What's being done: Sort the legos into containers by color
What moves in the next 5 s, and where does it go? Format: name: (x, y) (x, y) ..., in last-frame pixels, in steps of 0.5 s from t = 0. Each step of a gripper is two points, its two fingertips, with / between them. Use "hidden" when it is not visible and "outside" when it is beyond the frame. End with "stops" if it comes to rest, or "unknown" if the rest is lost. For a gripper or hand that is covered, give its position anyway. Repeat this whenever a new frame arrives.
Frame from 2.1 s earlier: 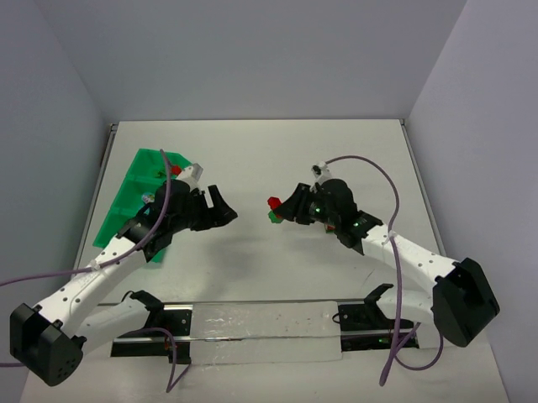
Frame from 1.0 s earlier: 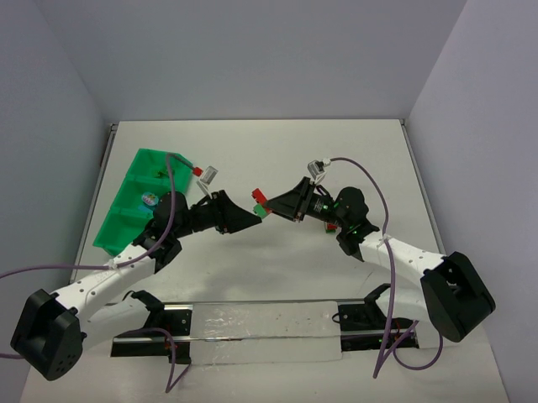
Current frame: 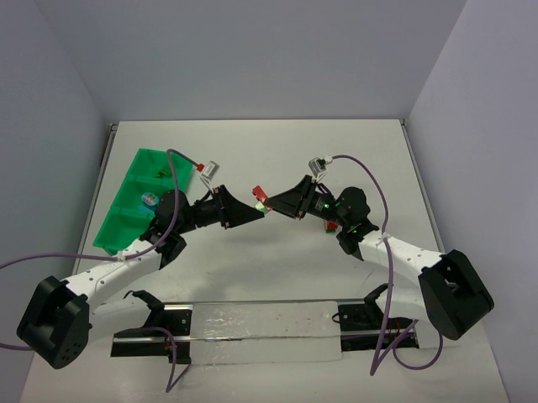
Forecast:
small green brick: (261, 207) (240, 201) (193, 182) (168, 171) (167, 171) hidden hidden hidden hidden hidden hidden
red rectangular brick: (262, 198) (273, 200) (287, 203) (294, 205) (291, 208) (277, 213) (263, 223) (259, 225) (256, 227) (253, 225) (210, 206)
robot's left gripper: (262, 214)/(263, 213) (252, 210)/(254, 209) (184, 165)/(189, 159) (157, 170)/(162, 165) (152, 178)/(169, 163) (189, 164)/(208, 159) (240, 198)/(247, 207) (250, 212)/(253, 221) (254, 217)/(255, 221) (253, 215)/(254, 219) (203, 202)/(211, 200)
robot's right gripper: (264, 200)/(265, 203) (280, 199)/(280, 202) (291, 201)/(296, 203) (294, 208)/(300, 210) (293, 209)/(300, 211) (276, 215)/(281, 215) (264, 226)/(266, 223) (260, 229)/(261, 225) (258, 231)/(259, 226) (256, 225)/(262, 218) (285, 201)/(306, 194)

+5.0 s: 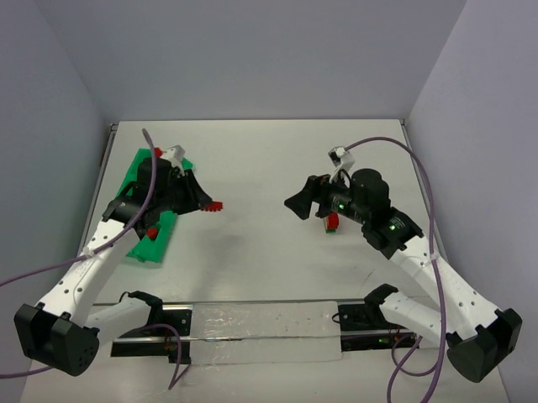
red rectangular brick: (210, 206) hidden hidden (135, 239) (134, 241) hidden hidden hidden hidden (134, 241) (134, 241)
red curved-top brick: (332, 218) (332, 218) (332, 218) (332, 218) (332, 218) (332, 218) (331, 217) (328, 217) (328, 217) (328, 217) (314, 219)
red round brick: (331, 222) (331, 222) (331, 222) (331, 222) (331, 222) (331, 222) (329, 221) (326, 220) (326, 220) (326, 220) (312, 223)
flat green lego plate: (330, 224) (330, 224) (330, 224) (330, 224) (330, 224) (329, 224) (328, 223) (325, 222) (325, 222) (325, 222) (312, 225)
robot's left gripper: (203, 202)/(211, 200) (131, 220)/(138, 212) (118, 224)/(125, 216) (116, 230)/(133, 208) (160, 202)/(187, 187) (200, 204)/(229, 196) (206, 204)/(235, 197) (235, 208)/(264, 206) (294, 212)/(322, 219) (314, 215)/(339, 223) (323, 217)/(331, 220)
robot's right gripper: (286, 201)/(306, 194) (304, 201)/(330, 200) (313, 205)/(340, 206) (315, 205)/(342, 206) (316, 211)/(343, 214) (323, 214)/(342, 216) (322, 214)/(338, 216) (315, 211)/(339, 215) (372, 190)/(395, 207) (378, 190)/(400, 209) (377, 190)/(399, 209)

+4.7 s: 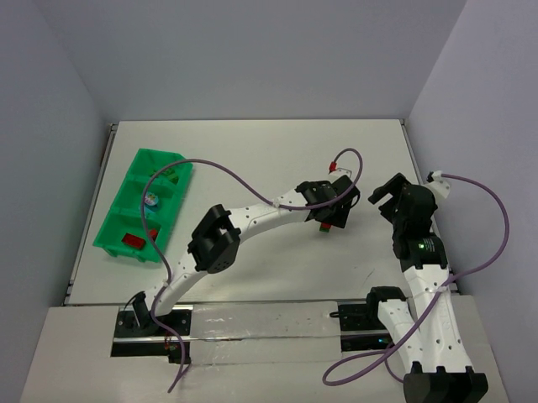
red curved-top brick: (328, 217) (307, 220) (276, 185) (280, 191) (281, 192) (276, 192) (255, 186) (204, 168) hidden (139, 242) (141, 247)
red round brick: (326, 220) (306, 224) (284, 188) (290, 195) (291, 197) (291, 200) (290, 202) (297, 200) (304, 206) (308, 212) (309, 216)
flat green lego plate: (325, 222) (305, 226) (289, 192) (297, 200) (301, 202) (300, 205) (298, 208) (302, 205) (308, 211) (312, 217) (314, 221)
robot's left gripper: (318, 216)/(337, 222) (317, 217)/(325, 220) (267, 186)/(274, 186) (275, 196)/(279, 197) (278, 195)/(280, 197) (277, 198)/(279, 200) (256, 189)/(260, 191) (154, 210)/(161, 202) (132, 231)/(138, 223) (134, 239)/(141, 231) (132, 240)/(151, 218)
robot's right gripper: (378, 190)/(399, 208) (375, 191)/(397, 209) (329, 195)/(345, 199) (307, 208)/(313, 199) (293, 211)/(294, 201) (287, 206)/(286, 200) (283, 207)/(282, 204) (291, 204)/(297, 204) (297, 208)/(305, 208) (301, 216)/(309, 217) (302, 221)/(310, 223)

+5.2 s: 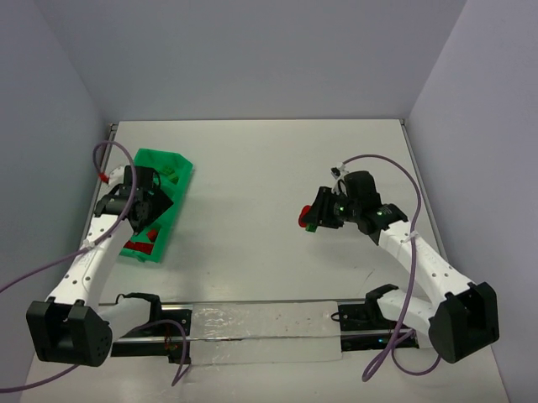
red round brick: (308, 217) (300, 219) (293, 223) (289, 226) (288, 225) (279, 210) (275, 207) (274, 206) (232, 200) (183, 198) (141, 217)
flat green lego plate: (314, 221) (307, 224) (301, 227) (298, 229) (298, 227) (288, 210) (284, 206) (283, 204) (294, 198) (305, 193) (308, 206)
robot's left gripper: (144, 224)/(165, 207) (243, 206)/(260, 205) (268, 211)/(274, 215) (279, 213)/(282, 217) (287, 219)/(288, 221) (279, 205)/(281, 207) (271, 200)/(273, 202) (271, 199)/(273, 201) (248, 193)/(251, 194) (176, 197)/(184, 192) (132, 215)/(139, 207)
robot's right gripper: (301, 220)/(310, 221) (292, 224)/(298, 224) (287, 228)/(288, 225) (284, 232)/(285, 228) (283, 234)/(284, 230) (282, 230)/(290, 224) (285, 222)/(291, 216) (283, 215)/(284, 212) (291, 204)/(295, 203) (301, 201)/(309, 202) (303, 216)/(311, 217)

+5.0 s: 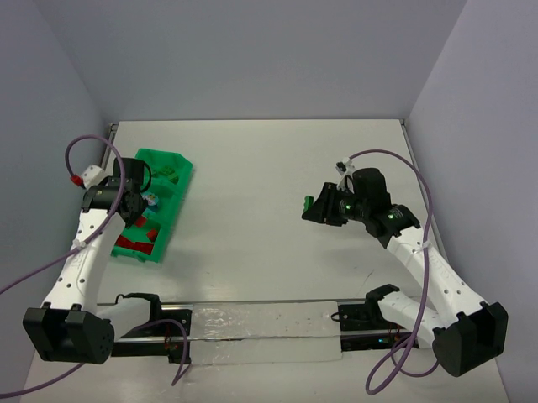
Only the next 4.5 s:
red round brick: (139, 218) (134, 236) (131, 235) (129, 234) (129, 234) (129, 234) (129, 234) (129, 234) (129, 234) hidden
flat green lego plate: (308, 207) (309, 206) (252, 186) (212, 181) (213, 206) (212, 207) (209, 205) (179, 179) (164, 168) (166, 165)
robot's left gripper: (127, 219)/(134, 211) (123, 239)/(133, 226) (117, 233)/(136, 208) (135, 199)/(158, 179) (193, 188)/(207, 187) (208, 192)/(214, 194) (212, 193)/(215, 194) (182, 174)/(189, 170) (148, 160)/(155, 155) (142, 162)/(163, 146)
robot's right gripper: (303, 216)/(311, 217) (304, 215)/(312, 217) (260, 203)/(268, 202) (209, 190)/(217, 189) (216, 217)/(220, 214) (214, 215)/(216, 211) (213, 214)/(214, 211) (233, 206)/(251, 195) (269, 227)/(291, 214) (276, 225)/(299, 213)

